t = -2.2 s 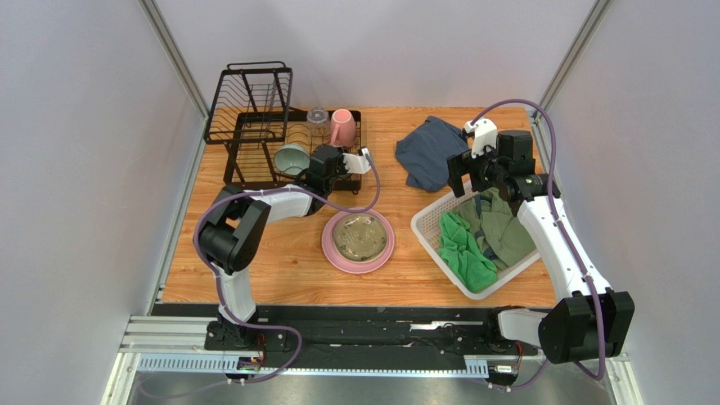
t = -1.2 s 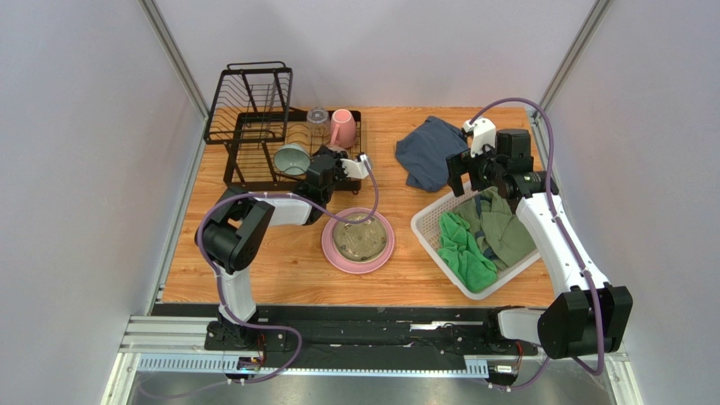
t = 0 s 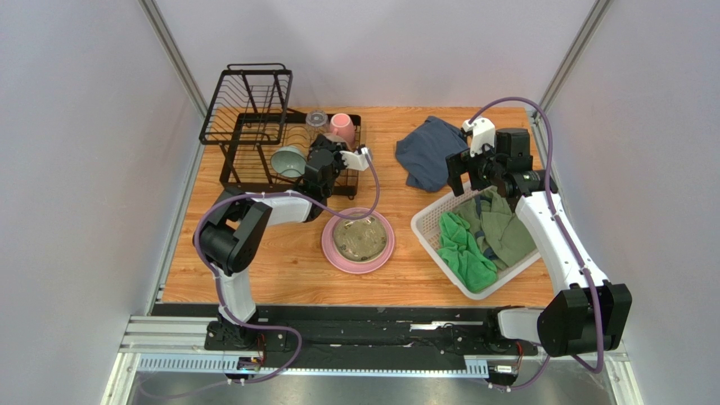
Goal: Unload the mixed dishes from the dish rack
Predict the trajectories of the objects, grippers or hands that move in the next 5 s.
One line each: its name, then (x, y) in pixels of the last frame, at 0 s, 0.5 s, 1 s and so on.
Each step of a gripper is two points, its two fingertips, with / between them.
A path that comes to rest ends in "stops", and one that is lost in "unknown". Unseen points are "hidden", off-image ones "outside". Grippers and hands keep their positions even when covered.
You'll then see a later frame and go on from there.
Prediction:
beige bowl with dark rim: (330, 153) (328, 148) (323, 151) (309, 200) (295, 238) stops
robot's left gripper: (323, 135)/(324, 137) (322, 125)/(323, 128) (306, 127)/(308, 130) (294, 178)/(296, 180) (282, 222)/(284, 224) (285, 224)/(287, 226) (285, 225)/(286, 227) (284, 225)/(286, 226) (280, 221)/(287, 228) (279, 223)/(286, 230) (275, 224)/(284, 233)

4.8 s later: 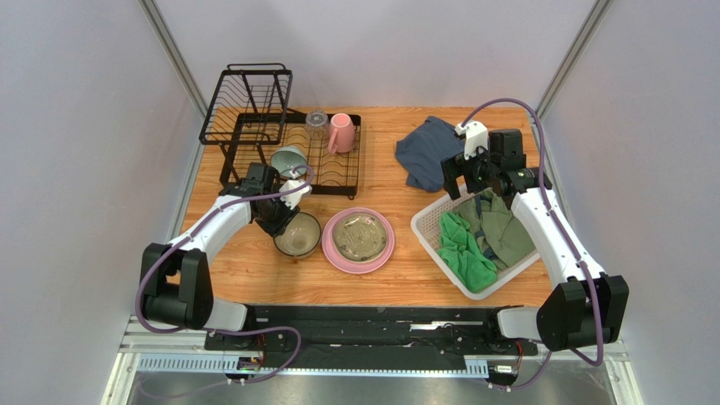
robot's left gripper: (277, 226)/(284, 233) (271, 215)/(284, 228) (265, 193)/(285, 213) (257, 191)/(282, 211) (234, 184)/(264, 199) (210, 188)/(242, 199) (210, 189)/(241, 199) (206, 183)/(238, 193) stops
robot's right gripper: (444, 188)/(473, 174) (444, 188)/(473, 174) (426, 188)/(453, 170) (371, 164)/(391, 144) (337, 155)/(352, 136) (316, 152)/(329, 135) (296, 165)/(307, 148) (298, 164)/(307, 150) (295, 157)/(302, 146) stops

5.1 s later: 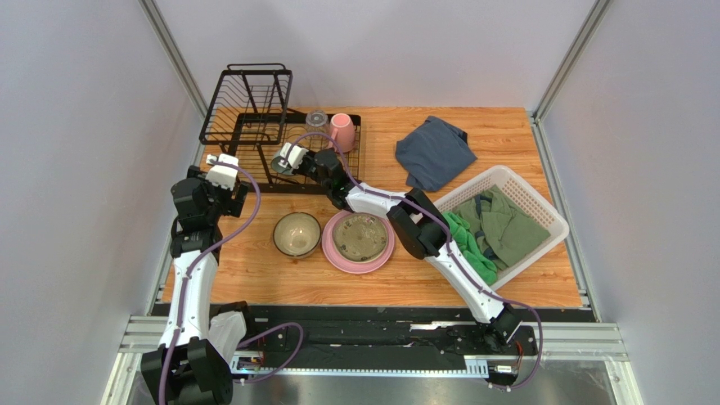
pale green bowl: (289, 162) (289, 162) (292, 164) (293, 164) (294, 163) (297, 157) (298, 151) (308, 152) (322, 154) (335, 182) (316, 205)
robot's left gripper: (204, 183)/(236, 192) (204, 183)/(236, 192) (202, 183)/(234, 192) (201, 184)/(233, 192) (201, 184)/(233, 192) (200, 184)/(232, 192) (199, 184)/(231, 192) (202, 184)/(234, 193) (218, 187)/(246, 199) (235, 195)/(259, 211) (230, 202)/(254, 219)
robot's right gripper: (295, 153)/(297, 149) (298, 153)/(300, 150) (301, 153)/(303, 150) (303, 152)/(305, 149) (303, 150)/(305, 147) (306, 142)/(309, 140) (308, 139)/(310, 136) (319, 141)/(321, 139) (334, 144)/(337, 142) (343, 173)/(345, 170) (320, 198)/(322, 195)

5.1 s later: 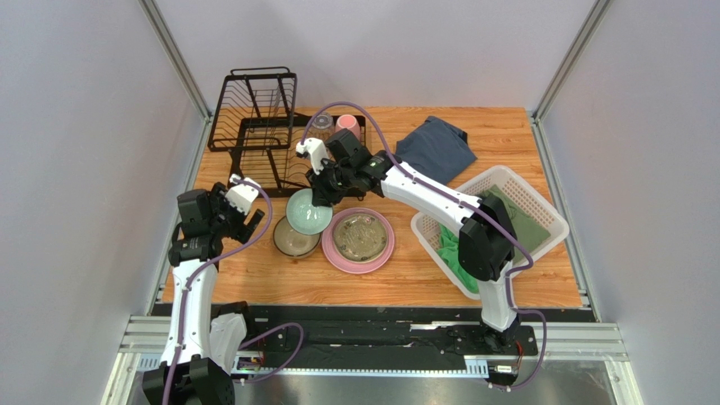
pale green bowl: (309, 211) (297, 226) (295, 231) stops
robot's left gripper: (228, 205)/(253, 222) (217, 210)/(244, 224) (211, 210)/(238, 223) (213, 211)/(240, 224) (215, 212)/(241, 225) (215, 214)/(242, 226) (216, 214)/(242, 227) (215, 213)/(242, 226) (215, 213)/(243, 226) (216, 214)/(245, 226) (211, 206)/(243, 218)
robot's right gripper: (315, 203)/(316, 201) (303, 218)/(304, 216) (299, 223)/(301, 220) (299, 227)/(301, 224) (300, 226)/(301, 224) (296, 232)/(301, 223) (295, 230)/(301, 218) (295, 225)/(301, 211) (300, 214)/(309, 199) (312, 186)/(329, 168) (327, 150)/(351, 135)

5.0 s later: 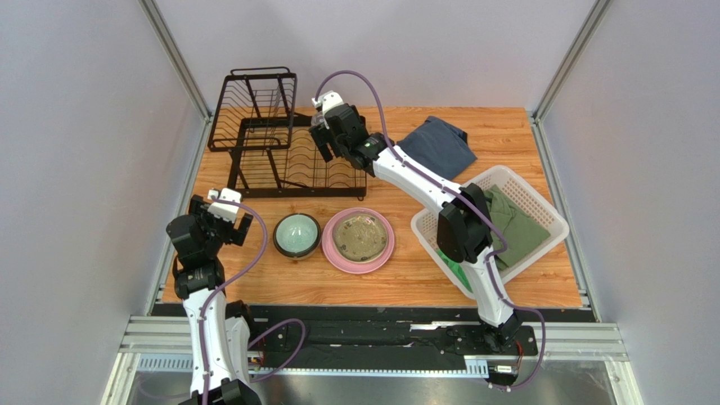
robot's right gripper: (327, 148)/(352, 135) (329, 151)/(350, 141) (334, 143)/(352, 136) (336, 143)/(351, 138) (343, 139)/(354, 136) (348, 141)/(358, 137) (352, 139)/(357, 137) (354, 138)/(357, 137) (356, 138)/(359, 137) (358, 139)/(361, 138) (357, 129)/(360, 127)

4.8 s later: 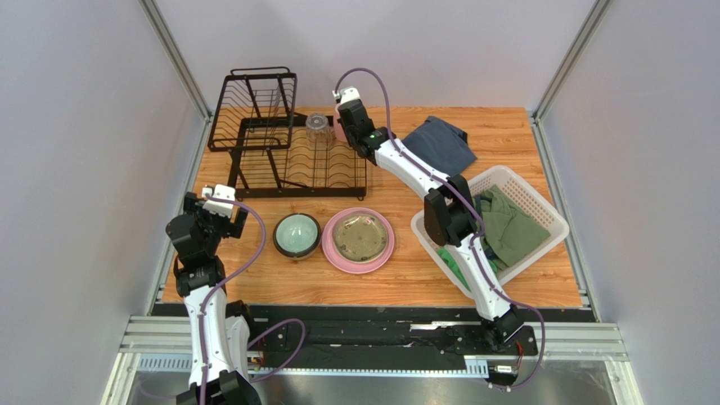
pink mug: (347, 126) (345, 118) (351, 133) (353, 150) (346, 163) (340, 174) (334, 178) (328, 183) (324, 185) (321, 194) (317, 211)
robot's left gripper: (204, 200)/(237, 209) (219, 199)/(250, 213) (241, 205)/(267, 227) (256, 201)/(279, 225) (271, 192)/(293, 218) (302, 192)/(320, 219) (308, 182)/(324, 204) (309, 178)/(323, 194) (310, 178)/(312, 180) (308, 183)/(310, 185) (304, 190)/(306, 192)
robot's right gripper: (357, 133)/(361, 132) (357, 129)/(361, 128) (366, 143)/(369, 142) (365, 164)/(368, 164) (360, 172)/(363, 172) (353, 186)/(355, 186) (349, 191)/(351, 191) (341, 195)/(342, 195) (336, 203)/(337, 203) stops

